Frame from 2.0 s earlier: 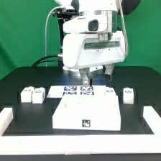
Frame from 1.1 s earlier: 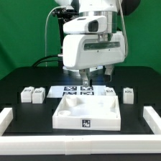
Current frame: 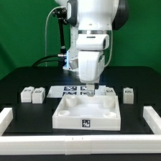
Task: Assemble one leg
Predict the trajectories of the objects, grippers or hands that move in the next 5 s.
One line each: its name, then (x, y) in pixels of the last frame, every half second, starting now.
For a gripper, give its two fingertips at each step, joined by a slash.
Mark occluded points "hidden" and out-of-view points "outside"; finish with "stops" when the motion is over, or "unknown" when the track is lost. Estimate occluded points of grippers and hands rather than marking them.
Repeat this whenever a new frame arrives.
white square tabletop: (88, 112) (88, 112) (88, 112) (88, 112) (90, 112) (90, 112) (92, 113) (112, 121) (118, 122) stops
gripper: (90, 94)/(95, 89) (100, 96)/(98, 89) (96, 99)/(95, 92) (92, 105)/(92, 97) (92, 102)/(92, 99) (92, 101)/(92, 100) (92, 102)/(92, 101) (107, 109)/(107, 108) (113, 110)/(112, 109) (114, 113)/(111, 107) (114, 114)/(111, 105)

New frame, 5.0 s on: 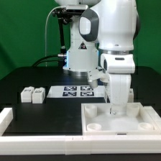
gripper: (114, 114)/(111, 105) (113, 110)/(111, 102) (118, 97)/(119, 91) (113, 97)/(124, 91) (116, 92)/(137, 90) (123, 91)/(145, 90) (119, 90)/(142, 90) (116, 88)/(138, 89) (119, 88)/(140, 89) (121, 92)/(142, 93) (121, 94)/(140, 95)

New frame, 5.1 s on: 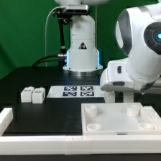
white table leg with tags: (128, 96) (131, 96) (129, 83) (127, 73) (125, 74) (123, 75) (124, 78) (127, 83) (139, 93) (141, 95) (140, 100)
gripper: (122, 94)/(139, 95) (126, 95)/(135, 95) (121, 85)/(131, 85) (122, 72)/(132, 72) (125, 74)/(135, 74) (115, 75)/(126, 74) (117, 77)/(129, 76) (120, 80)/(132, 79) (131, 93)/(145, 92) (132, 94)/(146, 93) (131, 101)/(144, 99)

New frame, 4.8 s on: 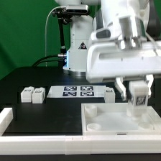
white table leg with tags: (138, 99) (142, 102) (146, 104) (147, 109) stops
gripper: (130, 98)/(144, 97) (134, 101)/(147, 100) (139, 102)/(152, 101) (139, 107)/(152, 106) (138, 108)/(151, 107) (130, 110)/(158, 108) (130, 110)/(158, 108) (129, 107)/(157, 104) (129, 105)/(158, 101) (131, 106)/(160, 102) (139, 105)/(152, 103)

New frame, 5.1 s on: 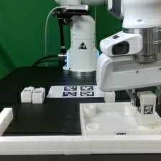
gripper: (139, 105)/(152, 103) (140, 104)/(153, 104) (142, 103)/(154, 106) (146, 102)/(154, 107) (139, 101)/outside (134, 105)/outside (133, 108)/outside (141, 107)/(154, 105) (141, 106)/(155, 107) (142, 105)/(152, 109) (140, 104)/(156, 111)

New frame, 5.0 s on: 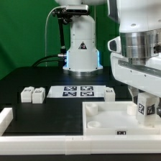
gripper: (140, 104)/(156, 111) (134, 105)/outside (133, 108)/outside (137, 109)/(160, 105) (141, 108)/(154, 107) (140, 107)/(153, 109) (142, 106)/(151, 110) (135, 105)/(160, 112) (134, 108)/outside (132, 111)/(160, 106) (138, 110)/(153, 107)

